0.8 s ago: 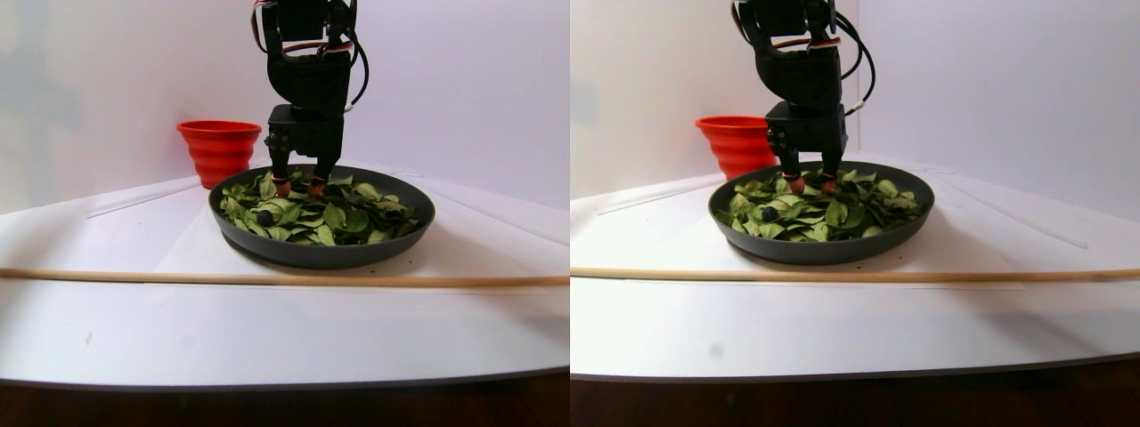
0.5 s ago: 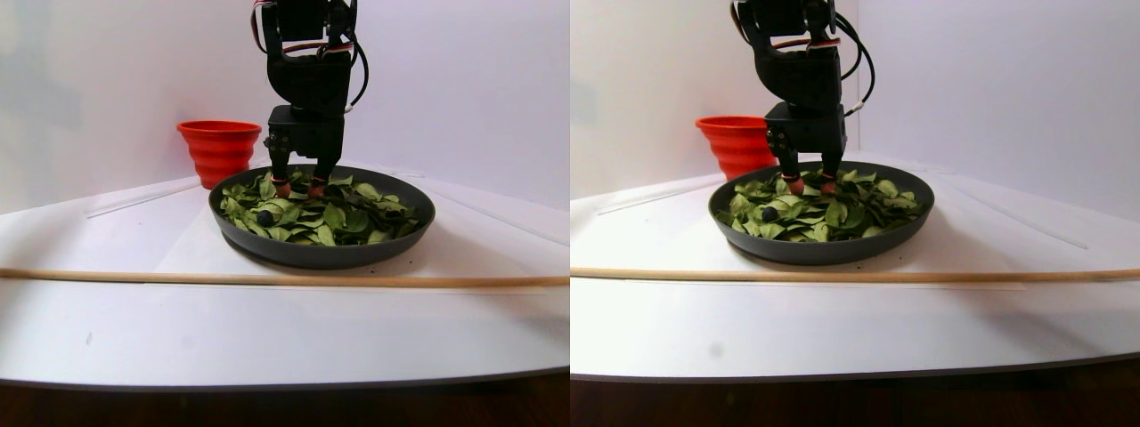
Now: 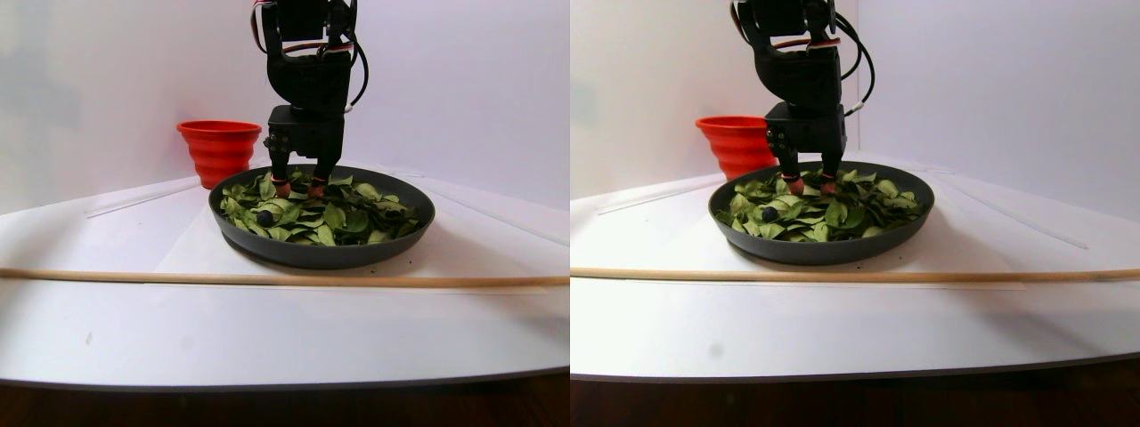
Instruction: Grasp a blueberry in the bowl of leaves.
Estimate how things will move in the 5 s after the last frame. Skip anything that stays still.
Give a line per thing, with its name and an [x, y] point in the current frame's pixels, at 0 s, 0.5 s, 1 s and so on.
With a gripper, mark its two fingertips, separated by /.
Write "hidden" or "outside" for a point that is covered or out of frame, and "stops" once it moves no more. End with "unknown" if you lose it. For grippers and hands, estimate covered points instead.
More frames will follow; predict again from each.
black gripper with red fingertips: [283, 197]/[315, 197] [277, 195]/[311, 195] [274, 190]/[308, 189] [265, 189]/[301, 187] [256, 194]/[292, 193] [246, 199]/[283, 199] [247, 210]/[283, 212] [250, 218]/[283, 220] [254, 218]/[283, 221] [256, 213]/[283, 216] [256, 208]/[283, 208]

